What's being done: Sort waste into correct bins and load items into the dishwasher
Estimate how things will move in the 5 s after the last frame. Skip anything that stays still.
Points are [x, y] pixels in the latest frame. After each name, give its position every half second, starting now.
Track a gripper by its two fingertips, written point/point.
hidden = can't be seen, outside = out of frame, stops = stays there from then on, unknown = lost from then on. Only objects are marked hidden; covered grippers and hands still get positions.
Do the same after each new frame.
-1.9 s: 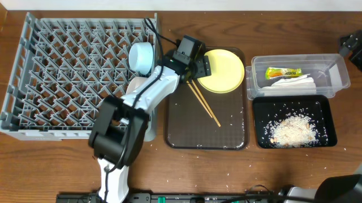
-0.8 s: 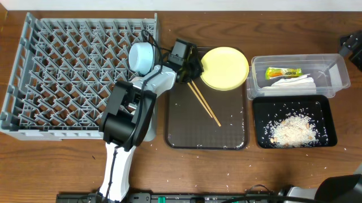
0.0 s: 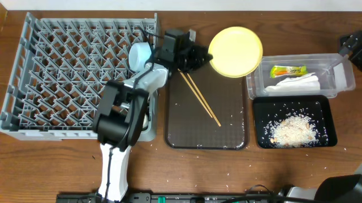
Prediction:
yellow plate: [235, 52] [215, 25] [144, 18] [93, 35] [103, 42] [108, 46] stops
robot's left gripper: [211, 54]/[212, 53] [184, 29]/[185, 29] [112, 30]/[113, 29] [65, 45]/[66, 44] [70, 50]/[71, 50] [82, 47]/[90, 46] [95, 48]/[115, 45] [169, 76]/[183, 72] [183, 90]/[191, 86] [184, 91]/[191, 87] [188, 89]/[191, 87]

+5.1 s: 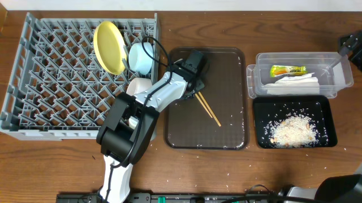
wooden chopstick: [195, 92] [196, 104] [191, 115] hidden hidden [118, 100] [122, 101] hidden [122, 101] stops
robot's left gripper: [189, 90]/[192, 88] [196, 100]/[197, 100] [185, 100]/[186, 100] [125, 76]/[126, 76] [100, 80]/[101, 80] [99, 80]/[113, 81] [136, 62]/[154, 64] [180, 67]/[205, 71] [179, 79]/[200, 77] [187, 93]/[203, 91] [196, 102]/[207, 99]

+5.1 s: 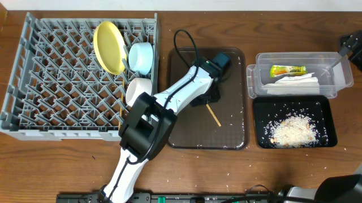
wooden chopstick: [204, 100] [200, 101] [182, 83] [137, 85] [120, 96] [121, 98] [121, 98] [121, 98] hidden [121, 98] [121, 98]
robot's left gripper: [196, 102]/[207, 99] [200, 104]/[201, 104] [178, 83]/[179, 83] [113, 71]/[115, 71] [102, 76]/[115, 79] [91, 81]/[118, 81] [118, 107]/[146, 108] [123, 110]/[151, 111] [110, 96]/[138, 92] [90, 115]/[115, 107] [90, 121]/[115, 114]

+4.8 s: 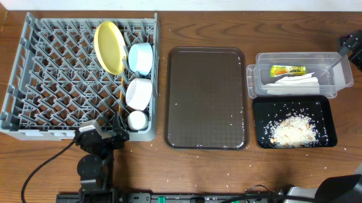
robot's right gripper: [341, 38]/outside [341, 38]/outside [341, 38]/outside [341, 38]/outside [297, 37]/[327, 48] [269, 52]/[305, 49] [259, 106]/[292, 101] [258, 115]/[290, 110] [255, 119]/[285, 113] stops

